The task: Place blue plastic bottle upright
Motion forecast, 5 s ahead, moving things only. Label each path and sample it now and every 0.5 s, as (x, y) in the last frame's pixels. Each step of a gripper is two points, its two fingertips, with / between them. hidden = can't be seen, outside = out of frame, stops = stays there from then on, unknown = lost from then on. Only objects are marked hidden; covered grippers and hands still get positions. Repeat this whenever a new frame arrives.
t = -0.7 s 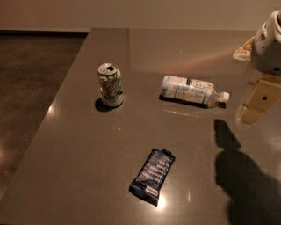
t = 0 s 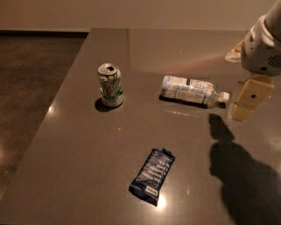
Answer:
clear plastic bottle with blue label: (192, 91) (192, 91) (192, 91) (192, 91) (192, 91) (192, 91) (193, 88) (193, 81) (193, 74) (194, 73) (194, 72)
robot gripper: (233, 123)/(227, 59) (222, 117)/(217, 59) (212, 111)/(210, 60) (204, 108)/(204, 63) (198, 110)/(199, 68) (197, 110)/(198, 74) (198, 102)/(198, 79) (200, 94)/(196, 71) (202, 87)/(194, 63) (206, 84)/(191, 61) (206, 82)/(189, 60)

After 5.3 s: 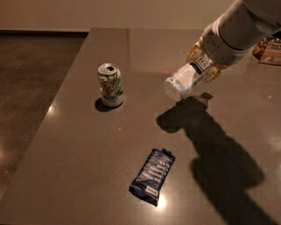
clear plastic bottle with blue label: (195, 72) (197, 71) (202, 67) (204, 58) (203, 52) (201, 50) (202, 48) (205, 55) (209, 63) (205, 69) (201, 72)
robot gripper: (206, 81)/(187, 61) (209, 79)/(189, 59) (216, 73)/(194, 54) (217, 61)/(193, 46) (213, 51)/(191, 42) (212, 45)/(188, 42) (214, 42)/(187, 44) (220, 49)/(191, 51) (225, 55)/(195, 58) (221, 61)/(192, 64) (217, 64)/(188, 65)

